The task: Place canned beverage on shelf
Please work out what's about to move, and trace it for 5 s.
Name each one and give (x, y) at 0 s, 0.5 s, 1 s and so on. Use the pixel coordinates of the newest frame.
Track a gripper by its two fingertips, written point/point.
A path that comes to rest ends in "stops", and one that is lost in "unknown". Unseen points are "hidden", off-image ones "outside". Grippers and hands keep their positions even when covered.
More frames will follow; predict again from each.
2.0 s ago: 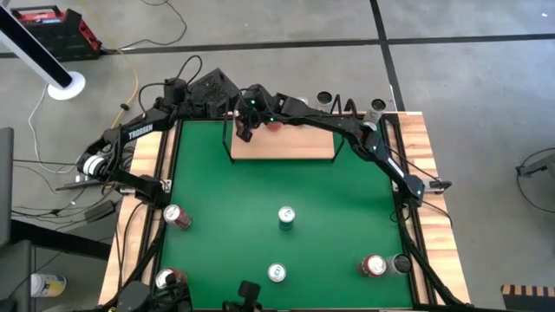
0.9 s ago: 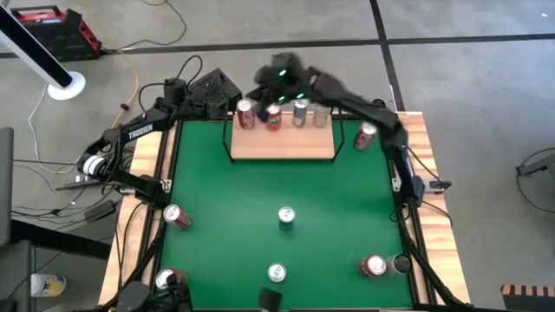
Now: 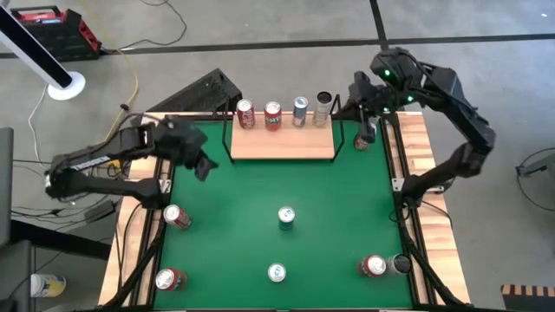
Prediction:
dark red soda can: (177, 217) (177, 217) (177, 217) (177, 217) (177, 217) (178, 217) (198, 217) (257, 176) (256, 146) (251, 138) (247, 140)
robot's left gripper: (219, 167)/(219, 167) (209, 204)/(209, 204) (179, 205)/(180, 211) (174, 198)/(175, 218) (174, 204)/(173, 224) (176, 208)/(174, 224) (194, 208)/(194, 224) (252, 162)/(255, 177) (256, 128)/(262, 140) (248, 127)/(253, 139) (246, 129)/(251, 143)
robot's right gripper: (333, 118)/(333, 118) (328, 140)/(328, 139) (309, 157)/(309, 156) (303, 169)/(303, 168) (303, 169)/(303, 168) (303, 169)/(303, 168) (306, 169)/(306, 168) (318, 157)/(318, 157) (318, 140)/(318, 139) (318, 128)/(318, 127) (318, 128)/(318, 127)

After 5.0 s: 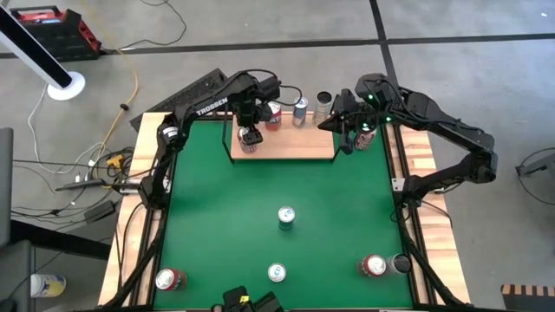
robot's left gripper: (246, 129)/(251, 142) (247, 123)/(252, 140) (235, 100)/(243, 119) (210, 83)/(218, 105) (211, 104)/(218, 124) (212, 110)/(219, 129) stops
robot's right gripper: (318, 128)/(318, 127) (317, 127)/(317, 127) (285, 141)/(285, 140) (255, 148)/(255, 147) (245, 149)/(245, 149) (246, 143)/(246, 143) (248, 136)/(248, 135) stops

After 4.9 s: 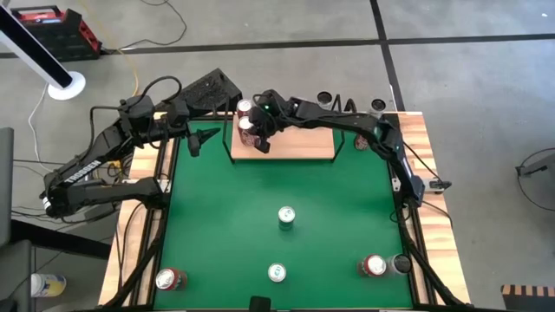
robot's left gripper: (213, 110)/(220, 128) (213, 111)/(220, 128) (213, 111)/(220, 128) (213, 112)/(220, 129) (225, 125)/(226, 144) (228, 150)/(226, 166) (229, 157)/(230, 174) (232, 161)/(234, 177) (235, 164)/(238, 180) (236, 165)/(239, 181) (236, 152)/(237, 171)
robot's right gripper: (249, 133)/(249, 133) (247, 134)/(247, 134) (246, 132)/(246, 131) (259, 140)/(259, 140) (315, 163)/(315, 162) (361, 225)/(361, 224) (377, 274)/(378, 262) (383, 278)/(387, 251) (378, 278)/(380, 252) (373, 277)/(373, 253) (357, 250)/(358, 231)

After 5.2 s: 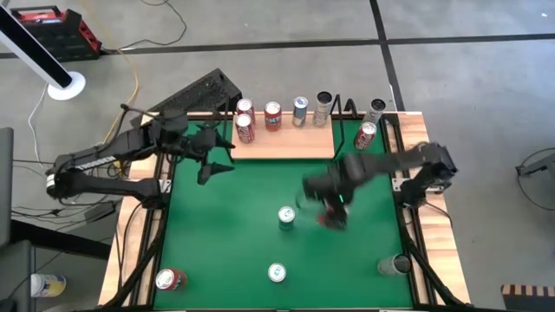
orange Fanta can: (330, 217) (293, 151) (296, 141) stops
robot's left gripper: (236, 148)/(235, 167) (238, 138)/(235, 155) (236, 129)/(238, 143) (235, 119)/(239, 133) (235, 120)/(239, 134) (235, 120)/(239, 134) (235, 119)/(239, 134) (235, 120)/(239, 134) (232, 112)/(237, 123) (212, 106)/(212, 107) (213, 109)/(213, 109)
robot's right gripper: (336, 218)/(339, 201) (297, 155)/(302, 140) (299, 147)/(302, 132) (300, 143)/(303, 128) (298, 145)/(302, 126) (299, 144)/(302, 126) (303, 137)/(307, 118) (304, 134)/(314, 120) (313, 132)/(314, 131) (312, 132)/(312, 132) (303, 130)/(304, 130)

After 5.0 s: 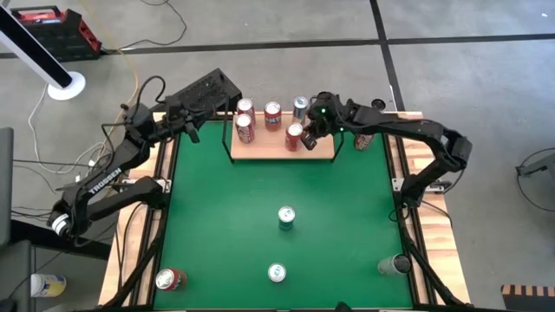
orange Fanta can: (294, 138) (287, 138) (287, 138) (278, 134) stops
robot's left gripper: (213, 109)/(213, 109) (214, 110)/(214, 110) (214, 110)/(214, 110) (214, 111)/(214, 111) (215, 113)/(215, 113) (245, 119)/(245, 119) (263, 117)/(263, 117) (270, 120)/(270, 120) (270, 121)/(270, 121) (270, 124)/(270, 124) (270, 131)/(270, 131)
robot's right gripper: (303, 130)/(304, 130) (304, 126)/(305, 126) (298, 140)/(298, 139) (289, 135)/(289, 135) (287, 127)/(287, 127) (291, 137)/(291, 137) (288, 133)/(288, 132) (289, 132)/(289, 131) (287, 134)/(287, 134) stops

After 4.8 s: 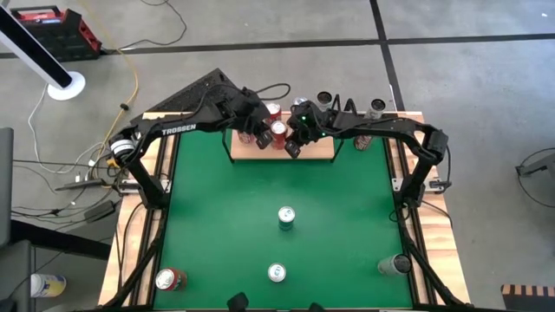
robot's left gripper: (270, 128)/(270, 128) (271, 138)/(271, 138) (265, 122)/(265, 122) (272, 120)/(272, 120) (274, 122)/(274, 122) (272, 129)/(272, 129) (270, 132)/(270, 132) (252, 105)/(252, 105) (235, 101)/(235, 101) (234, 105)/(234, 105) (233, 106)/(233, 106)
robot's right gripper: (285, 140)/(285, 140) (289, 136)/(289, 136) (289, 144)/(289, 143) (288, 141)/(288, 141) (289, 138)/(290, 138) (289, 134)/(289, 134) (290, 128)/(290, 128) (295, 143)/(295, 143) (290, 140)/(290, 140) (284, 139)/(284, 139) (279, 137)/(280, 137)

